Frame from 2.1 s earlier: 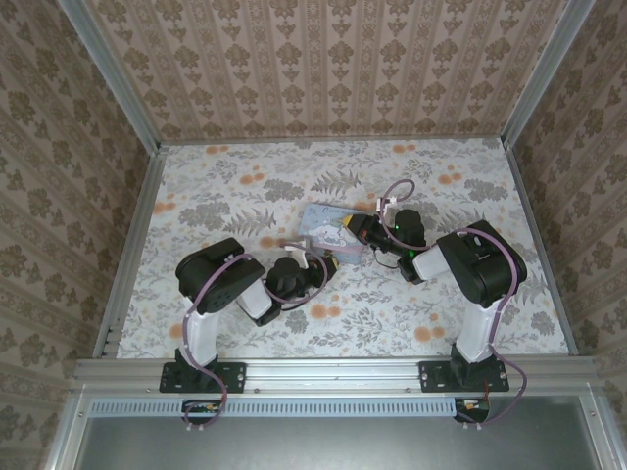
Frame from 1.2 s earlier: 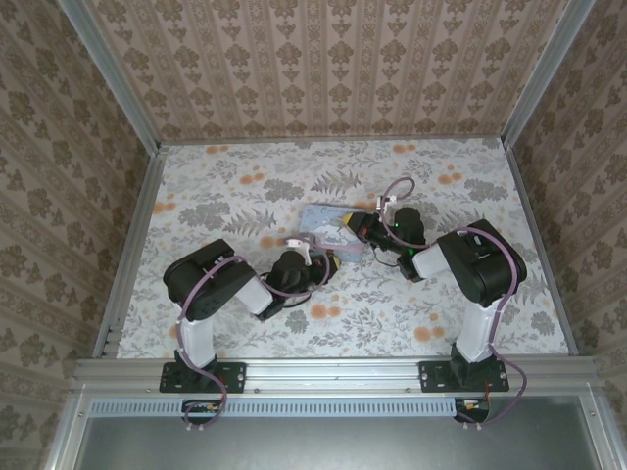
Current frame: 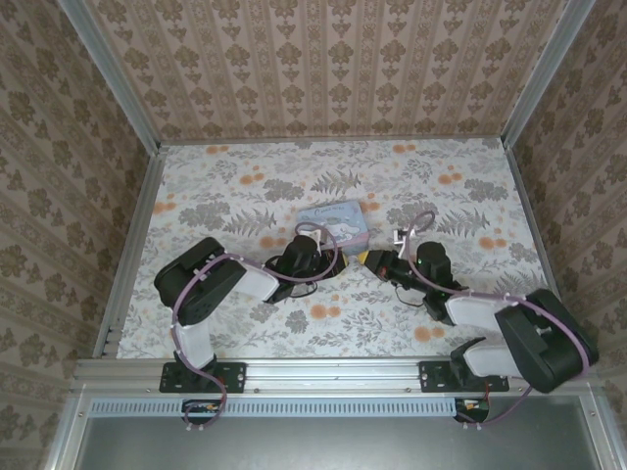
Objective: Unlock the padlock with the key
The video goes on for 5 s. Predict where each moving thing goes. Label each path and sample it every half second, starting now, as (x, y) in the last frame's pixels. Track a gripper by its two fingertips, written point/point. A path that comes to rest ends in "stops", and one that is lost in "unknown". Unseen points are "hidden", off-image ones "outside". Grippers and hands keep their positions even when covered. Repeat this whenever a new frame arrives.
small blue padlock: (340, 258) (340, 258) (341, 257) (341, 255) (341, 255) (342, 254) (344, 254) (344, 255) (345, 254) (347, 252) (349, 250)
small metal keys on ring: hidden hidden (347, 265) (348, 263) (349, 262) (350, 261) (351, 261) (352, 261) (353, 260) (355, 258) (357, 255)
robot's right gripper: (359, 257)/(360, 257) (368, 268)/(369, 268) (355, 274)/(355, 275) (355, 268)/(355, 268) (356, 264)/(356, 264) (354, 264)/(355, 264) (354, 263)/(354, 264) (354, 263)/(354, 263) (355, 262)/(355, 262) (356, 261)/(357, 261) (358, 257)/(358, 257)

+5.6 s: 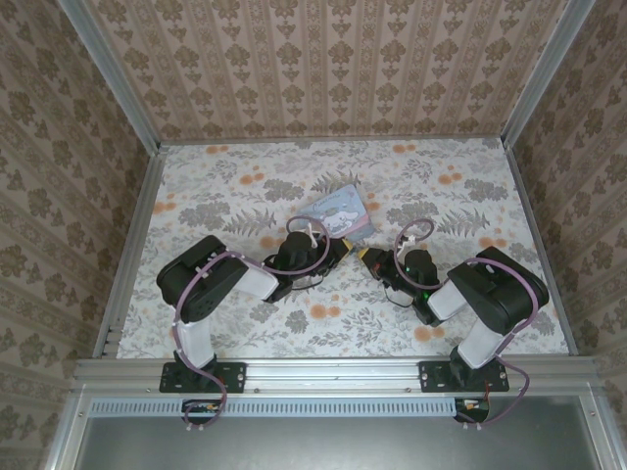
small blue padlock: (352, 247) (349, 245) (347, 244) (347, 239) (347, 233) stops
small metal keys on ring: (360, 252) (358, 250) (356, 248) (355, 243) (355, 237) (355, 236) stops
robot's left gripper: (349, 249)/(350, 248) (348, 244)/(348, 243) (346, 245)/(346, 244) (347, 242)/(348, 241) (346, 234)/(346, 232) (346, 233)/(346, 231) (346, 235)/(346, 234) (344, 235)/(345, 234) (344, 235)/(344, 234) (344, 236)/(344, 234) (348, 231)/(348, 230)
robot's right gripper: (360, 253)/(360, 253) (358, 246)/(358, 247) (356, 247)/(356, 248) (357, 245)/(357, 245) (355, 236)/(355, 236) (355, 234)/(355, 234) (354, 235)/(355, 236) (353, 235)/(353, 236) (352, 234)/(352, 235) (353, 234)/(353, 235) (357, 230)/(357, 230)

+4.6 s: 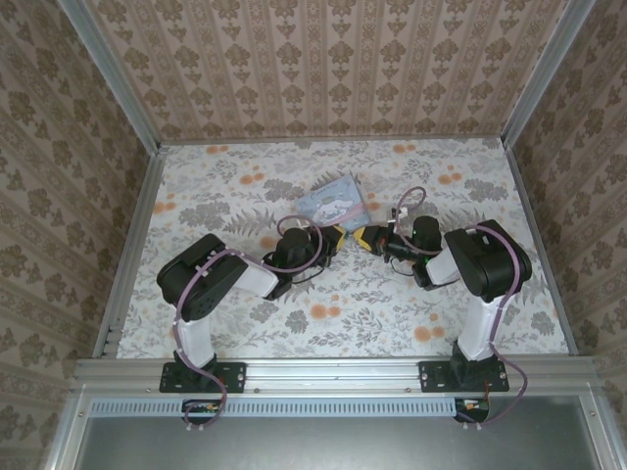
light blue cartoon tin box: (333, 207) (337, 207) (342, 213) (344, 216) (345, 216) (345, 215) (345, 215) stops
small blue padlock: (347, 233) (350, 231) (354, 239) (356, 243) (357, 244) (357, 242) (356, 241) stops
small metal keys on ring: (355, 236) (359, 233) (362, 241) (364, 246) (364, 247) (364, 244) (364, 244) stops
robot's left gripper: (344, 235)/(345, 234) (349, 231)/(349, 230) (353, 239)/(353, 238) (353, 245)/(354, 244) (355, 246)/(355, 245) (354, 243)/(355, 242) (354, 241)/(354, 240) stops
robot's right gripper: (354, 234)/(354, 235) (358, 230)/(358, 230) (363, 239)/(363, 239) (362, 247)/(362, 247) (365, 247)/(365, 247) (364, 242)/(364, 243) (362, 241)/(363, 241) stops

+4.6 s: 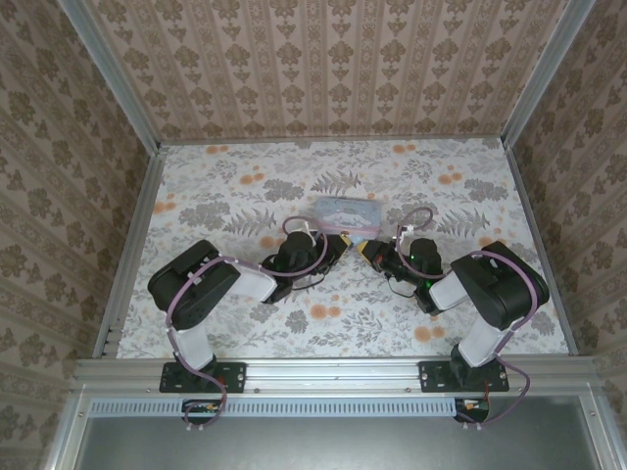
light blue cartoon tin box: (348, 220) (347, 219) (347, 220) (348, 221) (352, 223) (354, 228) (353, 231) (352, 234) (349, 232) stops
small blue padlock: (355, 240) (353, 238) (353, 237) (353, 238) (352, 247) (351, 256) (348, 260) (345, 262) (342, 262) stops
small metal keys on ring: (360, 246) (360, 241) (360, 240) (359, 241) (358, 253) (356, 264) (353, 269) (351, 272) (348, 272) stops
robot's left gripper: (348, 245)/(349, 244) (349, 240)/(349, 239) (350, 238)/(351, 237) (351, 238)/(351, 237) (351, 250)/(351, 249) (346, 258)/(347, 258) (345, 261)/(345, 260) (343, 264)/(344, 263) (338, 260)/(339, 259) stops
robot's right gripper: (357, 247)/(357, 247) (358, 241)/(358, 241) (357, 238)/(358, 238) (357, 236)/(357, 237) (356, 235)/(359, 248) (361, 251)/(371, 256) (349, 263)/(361, 260) (346, 274)/(356, 270) (342, 270)/(354, 266) (346, 277)/(356, 271) (347, 278)/(357, 272)

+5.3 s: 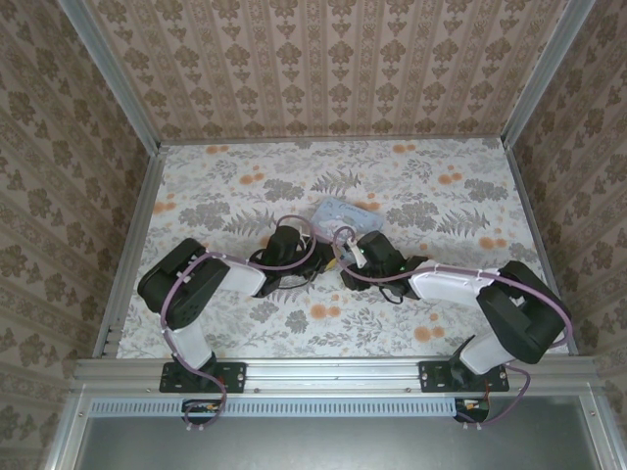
light blue cartoon tin box: (346, 228) (345, 227) (347, 230) (349, 233) (348, 231) (348, 230) (346, 229) (345, 228) (342, 228) (339, 223) (335, 219)
robot's left gripper: (338, 257)/(339, 256) (337, 257)/(338, 255) (337, 261)/(338, 260) (337, 262)/(338, 261) (337, 262)/(338, 261) (338, 258)/(339, 257) (336, 254)/(336, 253) (335, 253)/(336, 252) (333, 255)/(334, 255) (327, 270)/(335, 264) (307, 254)/(324, 243)
robot's right gripper: (345, 274)/(356, 268) (344, 272)/(354, 267) (347, 276)/(359, 271) (345, 274)/(356, 270) (338, 278)/(348, 273) (342, 268)/(350, 264) (341, 259)/(343, 259) (340, 261)/(341, 261) (337, 259)/(349, 261) (348, 235)/(358, 239) (349, 231)/(359, 234)

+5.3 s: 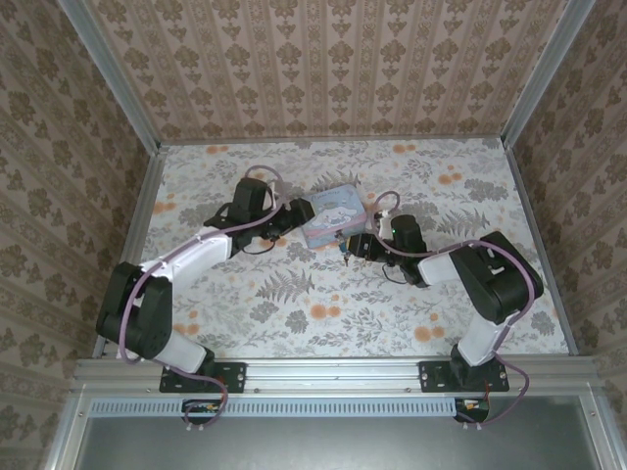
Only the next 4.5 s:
small blue padlock: (343, 247) (343, 247) (342, 246) (340, 244) (341, 242) (341, 239) (337, 236) stops
small metal keys on ring: (346, 258) (345, 258) (342, 258) (337, 256) (337, 253) (338, 251) (331, 244) stops
robot's left gripper: (293, 226)/(312, 214) (288, 224)/(310, 214) (287, 226)/(309, 215) (288, 228)/(310, 219) (290, 231)/(316, 229) stops
robot's right gripper: (347, 242)/(356, 243) (344, 244)/(352, 245) (341, 247)/(347, 248) (343, 246)/(343, 246) (345, 244)/(345, 244) (346, 240)/(347, 240) (350, 236)/(351, 237) (355, 226)/(356, 227) (345, 228)/(352, 235) (336, 234)/(339, 237)

